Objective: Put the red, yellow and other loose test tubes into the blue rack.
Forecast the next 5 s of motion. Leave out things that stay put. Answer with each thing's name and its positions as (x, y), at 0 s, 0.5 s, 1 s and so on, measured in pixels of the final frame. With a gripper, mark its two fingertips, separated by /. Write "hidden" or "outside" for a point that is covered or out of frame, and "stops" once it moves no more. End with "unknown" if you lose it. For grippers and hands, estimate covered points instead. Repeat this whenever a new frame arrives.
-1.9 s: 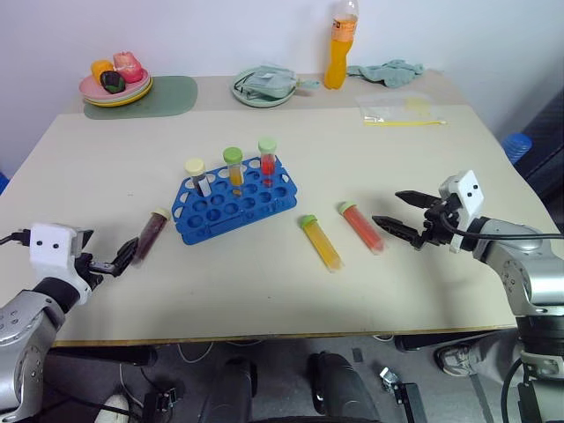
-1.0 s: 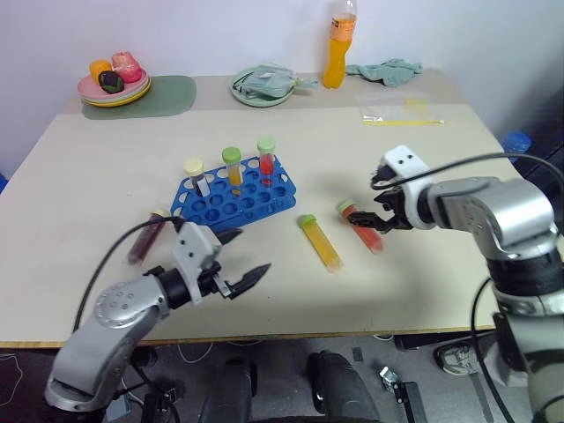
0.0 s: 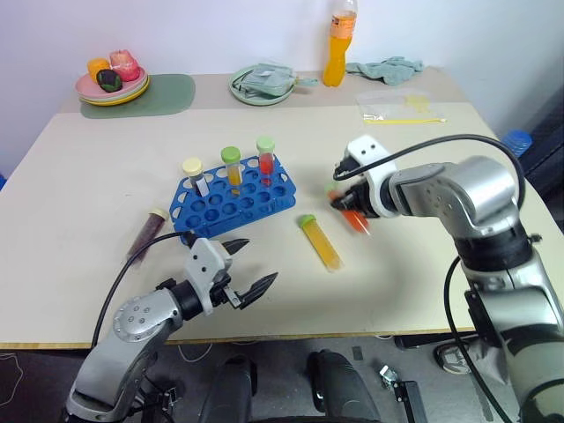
red test tube with green cap: (348, 209) (271, 161) (276, 163) (274, 166) (272, 172) (276, 178) (275, 181) (273, 181) (273, 181) (273, 181) hidden
yellow test tube with green cap: (321, 243) (321, 243) (316, 243) (315, 243) hidden (319, 243) (316, 243) (315, 242) (305, 238) (259, 209) (231, 184)
left gripper: (249, 240)/(279, 272) (214, 217)/(248, 236) (212, 211)/(248, 231) (214, 213)/(249, 234) (213, 217)/(248, 238) (211, 221)/(246, 242) (228, 227)/(258, 255) (236, 240)/(263, 271) (231, 246)/(258, 276) (218, 240)/(248, 268) (202, 232)/(236, 256)
right gripper: (331, 204)/(345, 194) (257, 150)/(279, 144) (264, 151)/(284, 147) (262, 154)/(281, 150) (262, 162)/(280, 158) (275, 155)/(304, 143) (289, 192)/(318, 172) (297, 231)/(321, 211) (293, 238)/(310, 224) (249, 214)/(264, 200) (220, 187)/(236, 175)

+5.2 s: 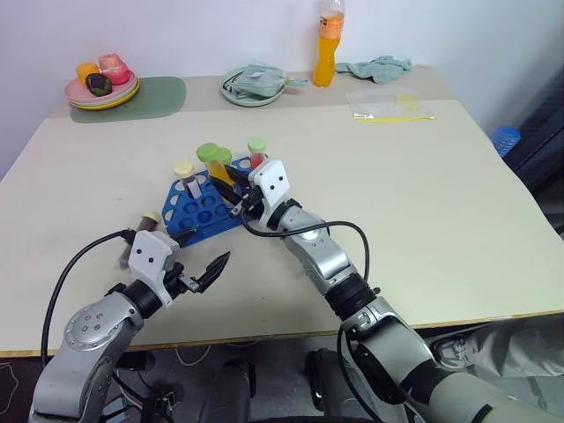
red test tube with green cap: hidden (273, 181) (273, 181) (273, 181) hidden (274, 180) (278, 178) stops
yellow test tube with green cap: (220, 174) (227, 179) (232, 184) (238, 190) (240, 193) (240, 193) (243, 193) (250, 191) stops
dark brown test tube with cream cap: (140, 241) (141, 240) (141, 240) (142, 240) (142, 240) (142, 240) (139, 219) (133, 169) (181, 177) (200, 186) (208, 191)
left gripper: (196, 229)/(231, 251) (197, 231)/(231, 252) (198, 231)/(232, 253) (189, 228)/(223, 249) (157, 222)/(181, 234) (151, 225)/(157, 233) (144, 202)/(154, 211) (123, 153)/(146, 156) (169, 163)/(194, 166) (189, 174)/(213, 176) (196, 180)/(221, 182)
right gripper: (209, 176)/(225, 165) (217, 181)/(232, 170) (223, 185)/(238, 174) (219, 185)/(241, 165) (215, 197)/(242, 159) (243, 244)/(254, 198) (254, 252)/(265, 208) (272, 248)/(287, 210) (280, 248)/(297, 213) (277, 258)/(292, 221) (274, 262)/(289, 224)

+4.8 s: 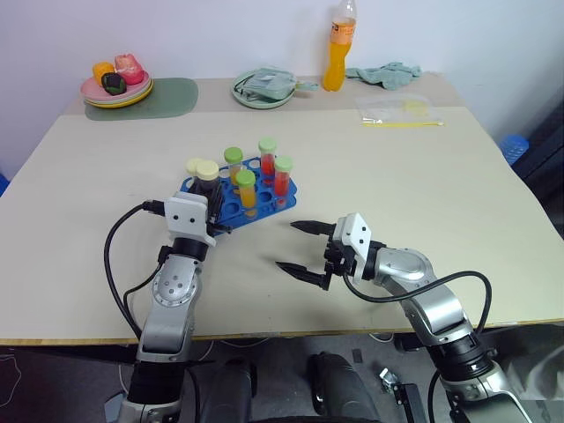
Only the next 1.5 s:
dark brown test tube with cream cap: (208, 189) (208, 193) (209, 199) (210, 204)
left gripper: (196, 178)/(220, 181) (196, 182)/(221, 184) (162, 200)/(196, 209) (131, 225)/(172, 240)
right gripper: (275, 262)/(290, 224) (273, 263)/(287, 224) (309, 245)/(326, 210) (345, 230)/(366, 200)

